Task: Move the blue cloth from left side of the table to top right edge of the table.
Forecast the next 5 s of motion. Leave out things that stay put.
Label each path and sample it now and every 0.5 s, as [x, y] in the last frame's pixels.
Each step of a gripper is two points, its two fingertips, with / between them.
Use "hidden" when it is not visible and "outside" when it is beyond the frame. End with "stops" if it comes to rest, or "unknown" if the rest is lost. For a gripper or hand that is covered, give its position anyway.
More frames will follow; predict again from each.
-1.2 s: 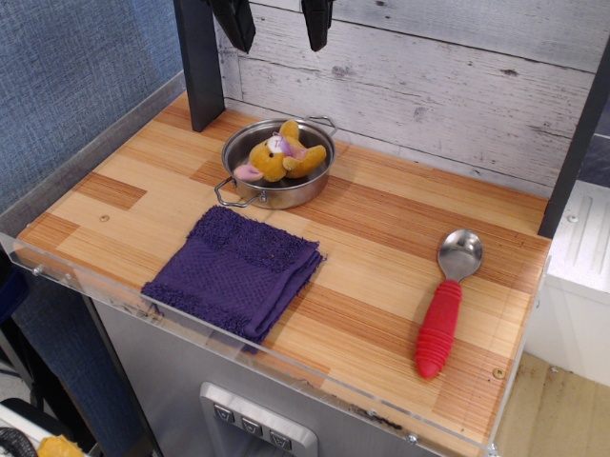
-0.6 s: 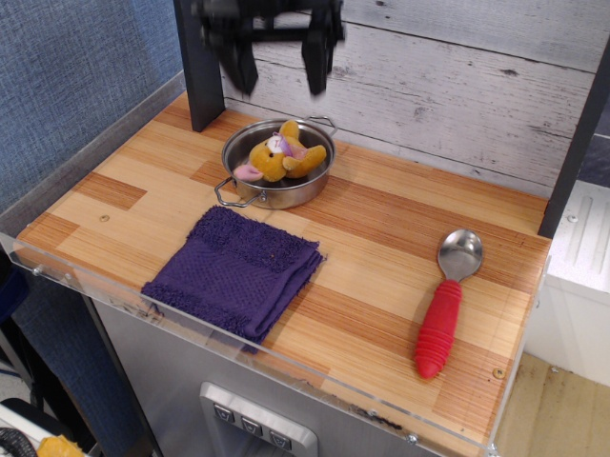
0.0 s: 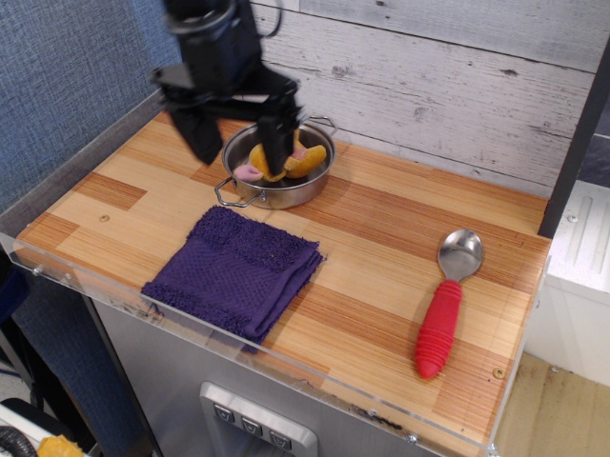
dark blue folded cloth: [234, 272] [234, 272] [234, 272] [234, 272] [234, 272] [234, 272] [241, 272] [260, 270] [290, 264] [336, 254] [378, 251]
black robot gripper: [208, 163]/[276, 173] [199, 208]/[262, 225] [210, 230]/[270, 252] [215, 241]/[273, 271] [204, 247]/[261, 278] [201, 252]/[255, 282] [211, 252]/[264, 282] [231, 250]/[285, 281] [263, 246]/[317, 275] [309, 238]/[365, 265] [351, 235]/[410, 258]

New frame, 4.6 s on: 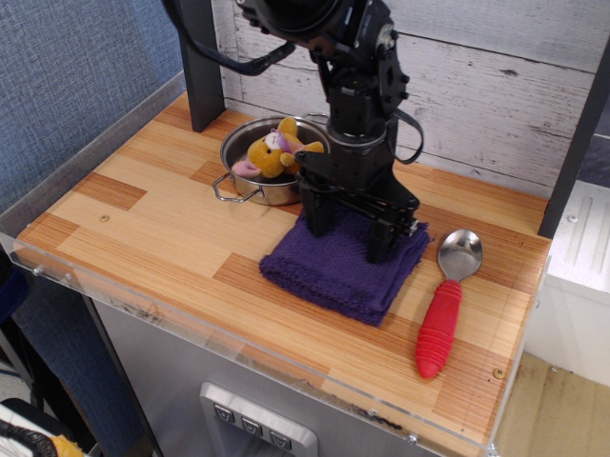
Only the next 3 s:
dark blue folded cloth: [346, 252] [386, 251] [416, 236] [422, 233] stops
red-handled spoon: [447, 302] [461, 306] [467, 308] stops
black robot gripper: [319, 236]/[376, 263] [359, 235]/[418, 257] [389, 219]/[451, 238] [395, 212]/[457, 232] [407, 184]/[475, 202] [417, 126]/[491, 138] [419, 114]/[495, 125]

